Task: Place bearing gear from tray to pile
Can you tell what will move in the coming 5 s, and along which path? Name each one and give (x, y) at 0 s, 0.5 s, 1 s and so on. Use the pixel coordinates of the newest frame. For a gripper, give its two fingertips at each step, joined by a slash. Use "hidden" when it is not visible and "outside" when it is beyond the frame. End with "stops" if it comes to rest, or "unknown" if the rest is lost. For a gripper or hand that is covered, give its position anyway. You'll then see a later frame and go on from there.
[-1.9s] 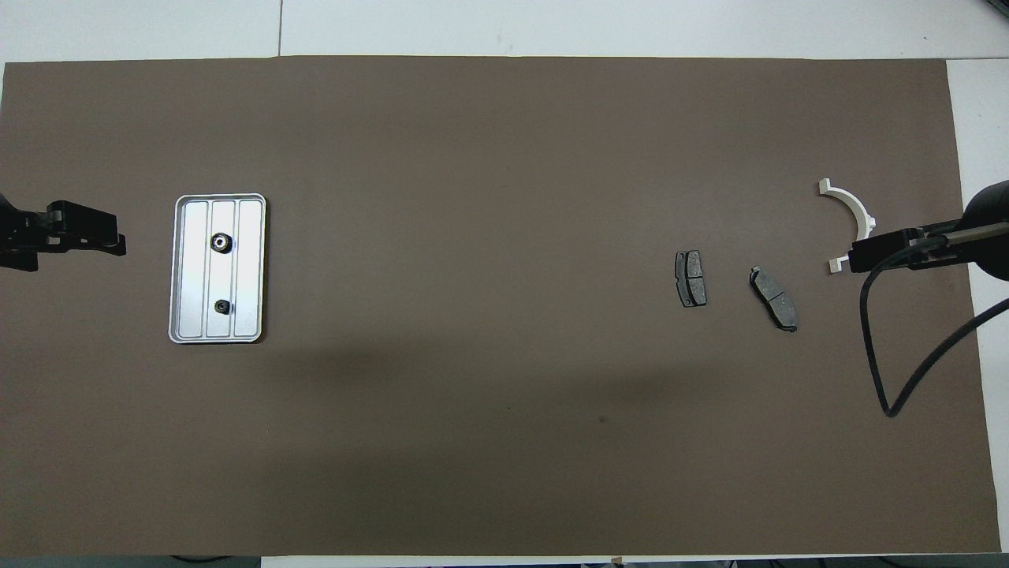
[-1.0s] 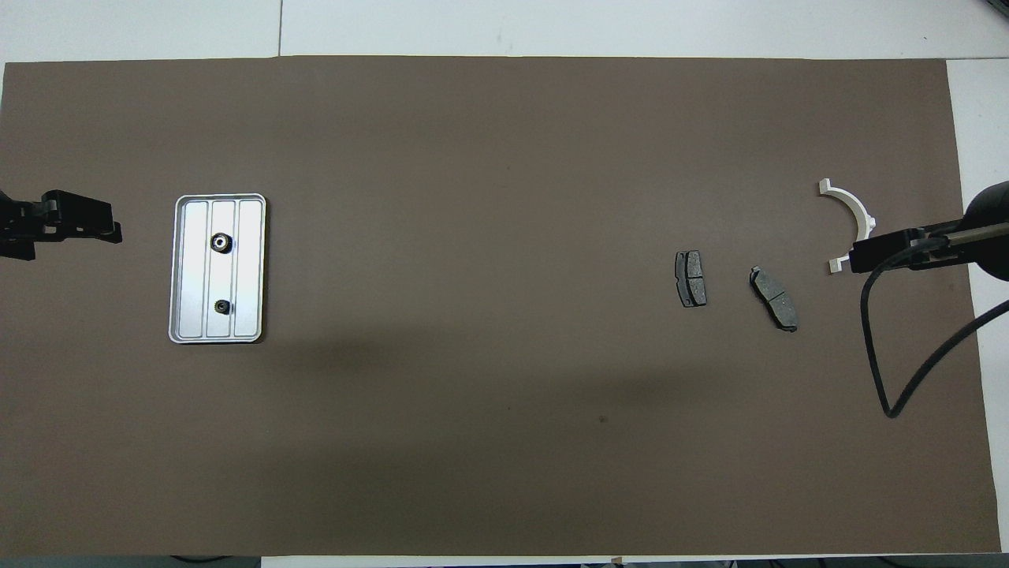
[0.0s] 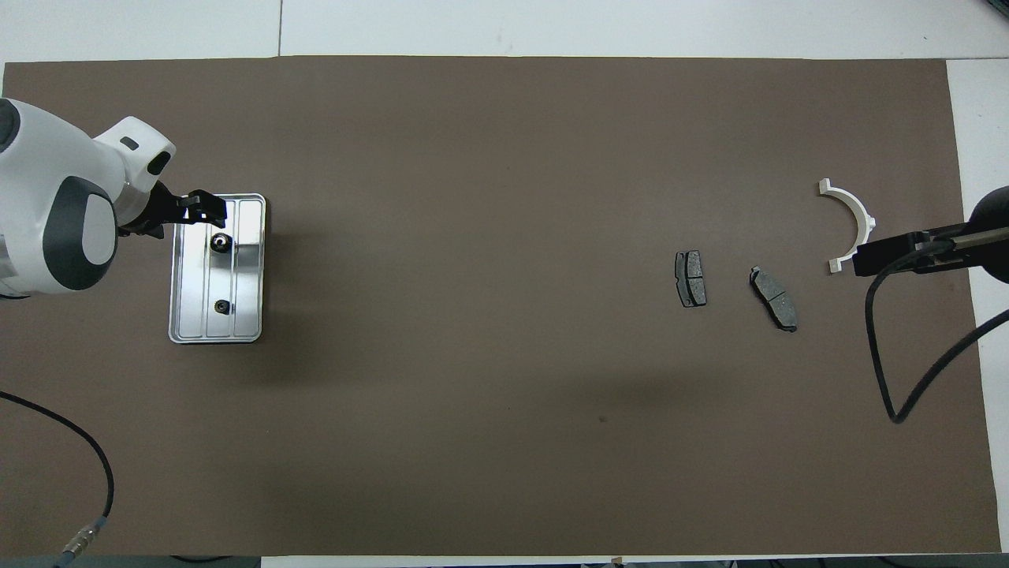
large black bearing gear: (221, 243) (221, 243) (221, 243) (221, 243) (221, 243) hidden hidden hidden hidden (421, 271) (421, 271)
robot's left gripper: (217, 220)/(161, 230) (225, 238)/(179, 247) (236, 234)/(192, 242) (236, 237)/(198, 245) (233, 239)/(205, 245) (249, 227)/(229, 234) (400, 231)/(382, 242) (431, 261)/(414, 271) (431, 264)/(411, 275) (415, 235)/(367, 264) (310, 276)/(252, 287)
robot's right gripper: (953, 253)/(861, 264) (955, 253)/(864, 263) (955, 253)/(864, 263) (954, 253)/(863, 263) (954, 254)/(863, 264) (954, 254)/(863, 264) (955, 254)/(864, 264) (901, 273)/(812, 269) (801, 288)/(722, 275) (730, 289)/(665, 268) (604, 301)/(552, 272)

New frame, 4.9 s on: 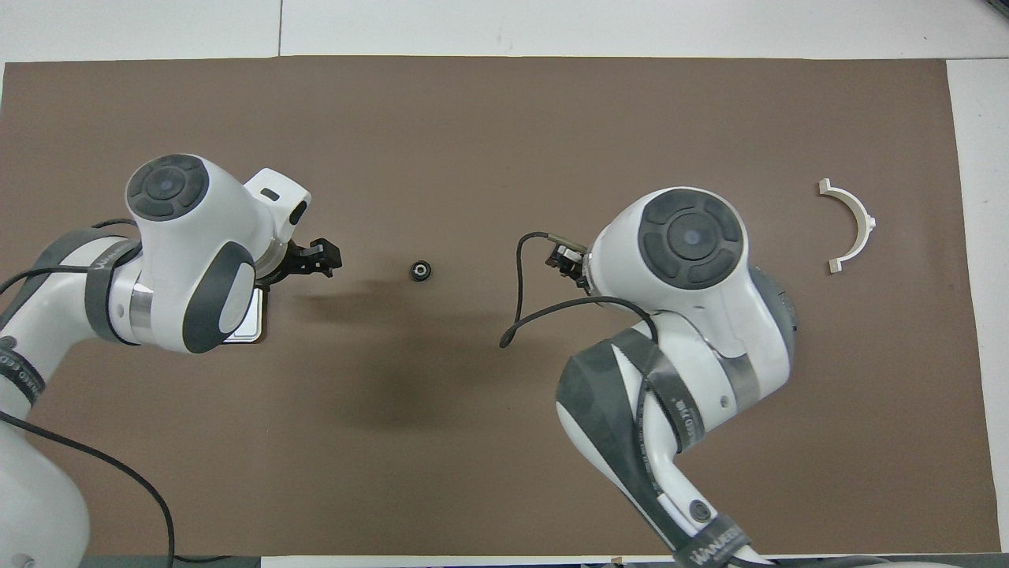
small black bearing gear: hidden (222, 306) (222, 306) (222, 306) (222, 306) (222, 306) (163, 286) (140, 277) (156, 271) (170, 267) hidden
robot's left gripper: (325, 267)/(267, 281) (242, 289)/(188, 292) (225, 289)/(187, 291) (233, 296)/(198, 301) (232, 301)/(203, 304) (224, 302)/(210, 303) (161, 281)/(144, 283) (133, 272)/(115, 274) (137, 269)/(119, 272) (258, 250)/(242, 255) (410, 254)/(397, 261)
robot's right gripper: (625, 297)/(571, 269) (536, 305)/(485, 280) (478, 303)/(431, 281) (454, 293)/(408, 271) (445, 296)/(402, 275) (448, 287)/(409, 269) (437, 283)/(413, 271) (433, 281)/(416, 272) (475, 262)/(456, 254) (704, 183)/(676, 183) (818, 151)/(793, 157)

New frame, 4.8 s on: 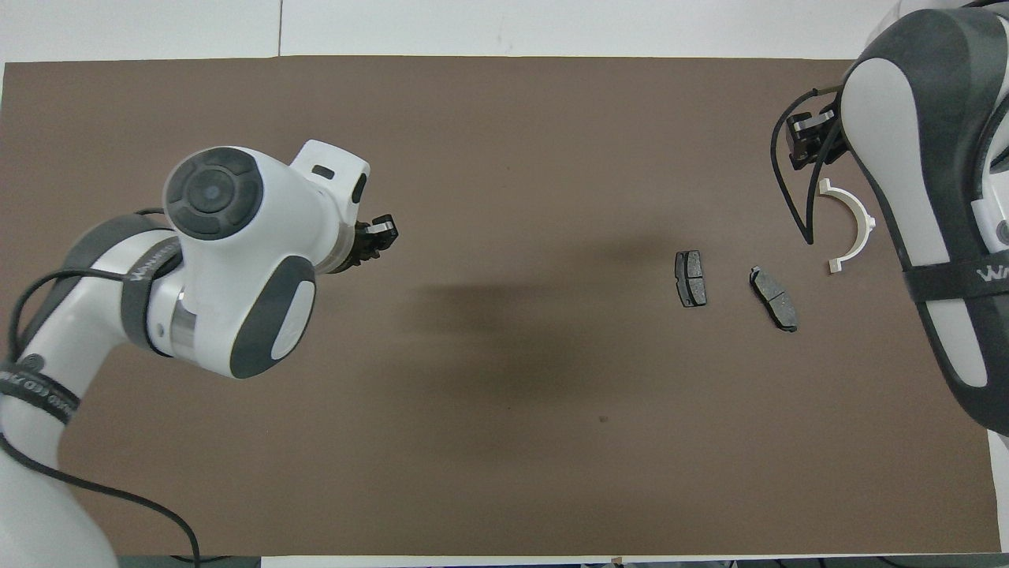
robot's left gripper: (373, 248)/(358, 254) (433, 260)/(420, 265) (434, 258)/(422, 264) (437, 258)/(418, 267) (334, 208)/(278, 239) (132, 247)/(57, 271) (117, 245)/(39, 265) stops
robot's right gripper: (824, 155)/(798, 161) (782, 172)/(760, 177) (775, 191)/(755, 195) (775, 192)/(756, 196) (778, 190)/(741, 198) (673, 216)/(610, 210) (536, 283)/(477, 266) (475, 289)/(422, 271) (472, 284)/(422, 264) stops

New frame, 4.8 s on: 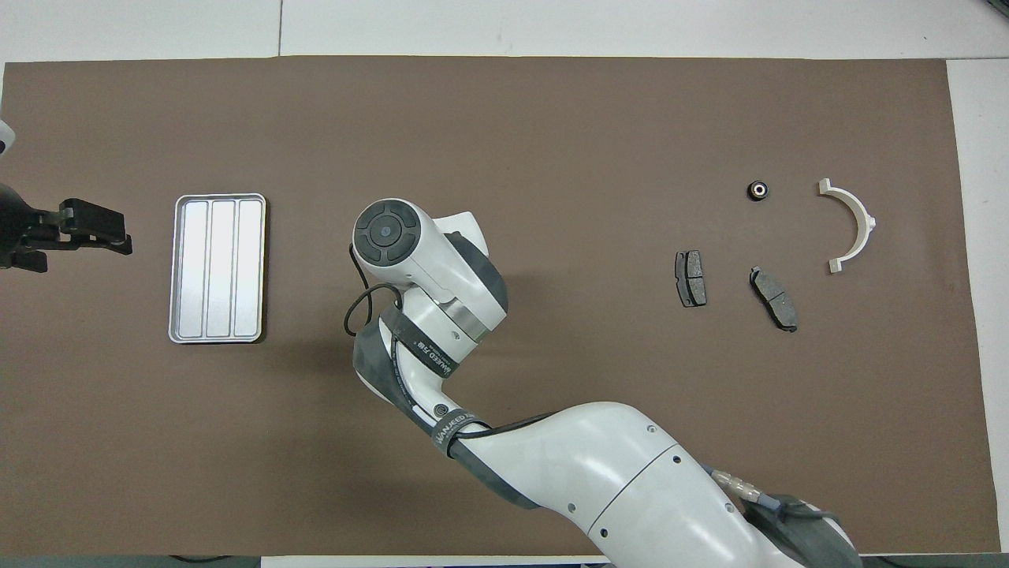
robot's right gripper: (465, 288)/(416, 268) (457, 283)/(420, 268) (449, 278)/(426, 269) (443, 274)/(433, 270) (449, 272)/(438, 268) (549, 210)/(536, 208) (667, 164)/(654, 166) (693, 177)/(681, 179) (693, 178)/(680, 181) (714, 174)/(664, 185) (729, 168)/(676, 178)

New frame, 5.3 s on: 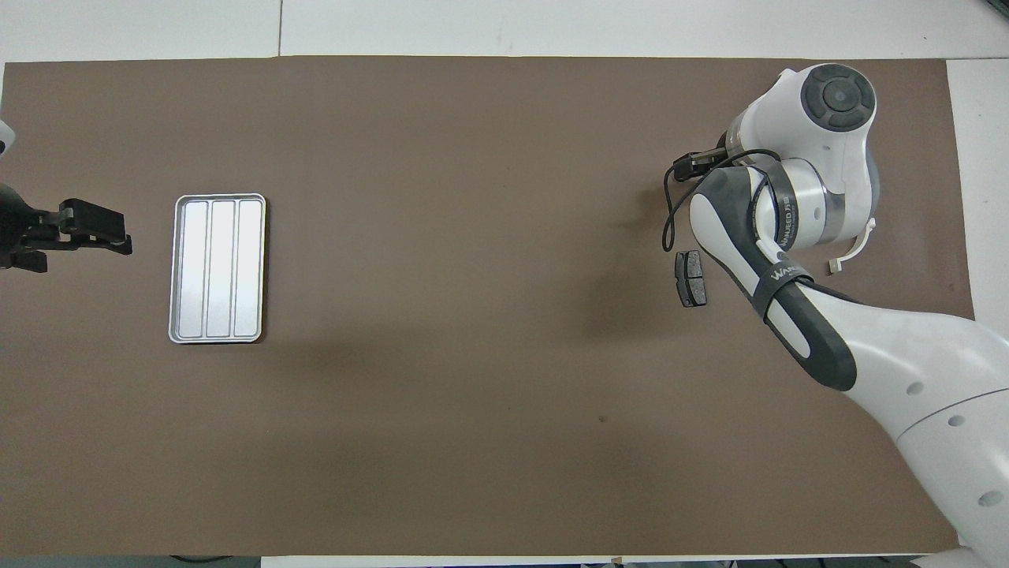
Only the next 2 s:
robot's right gripper: (744, 163)/(689, 172) (809, 165)/(744, 173) (924, 229)/(837, 235) (979, 288)/(885, 292) (974, 287)/(880, 292)

